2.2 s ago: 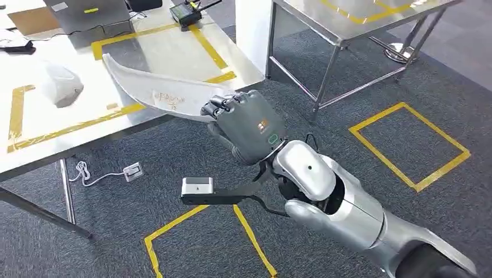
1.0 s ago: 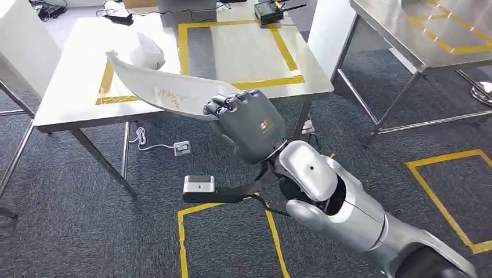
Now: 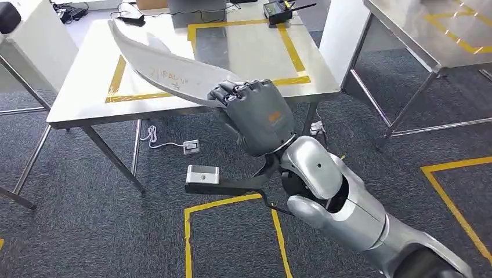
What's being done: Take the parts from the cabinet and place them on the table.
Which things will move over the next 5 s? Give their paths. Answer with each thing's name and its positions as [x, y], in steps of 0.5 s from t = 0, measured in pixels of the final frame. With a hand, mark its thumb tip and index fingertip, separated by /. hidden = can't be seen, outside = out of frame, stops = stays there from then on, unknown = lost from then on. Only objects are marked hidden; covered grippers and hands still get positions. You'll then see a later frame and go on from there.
white curved plastic shell: [175, 71] [171, 70] [175, 65] [172, 66] [170, 66] [166, 64] [168, 66] [163, 64] [176, 64] [203, 87] [230, 110]
right robot hand: [216, 105]/[208, 95] [213, 104]/[207, 94] [215, 100]/[208, 89] [214, 99]/[207, 88] [213, 98]/[206, 88] [211, 97]/[203, 86] [211, 98]/[204, 87] [208, 98]/[201, 88] [215, 94]/[208, 82] [231, 107]/[226, 95] [248, 120]/[243, 107]

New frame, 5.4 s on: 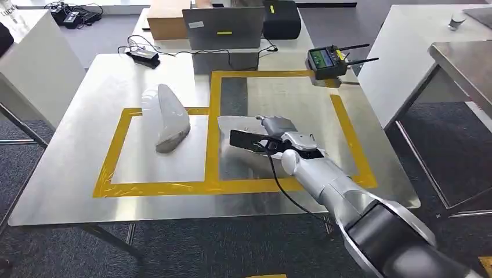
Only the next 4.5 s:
white curved plastic shell: [251, 128] [250, 129] [248, 129] [248, 123] [245, 111] [246, 97] [252, 82] [251, 73] [245, 66] [234, 58]
right robot hand: [261, 131]/[257, 118] [252, 106]/[249, 77] [243, 81]/[241, 37] [273, 94]/[270, 35] [305, 119]/[303, 51] [327, 153]/[322, 101] [350, 198]/[341, 177] outside outside outside

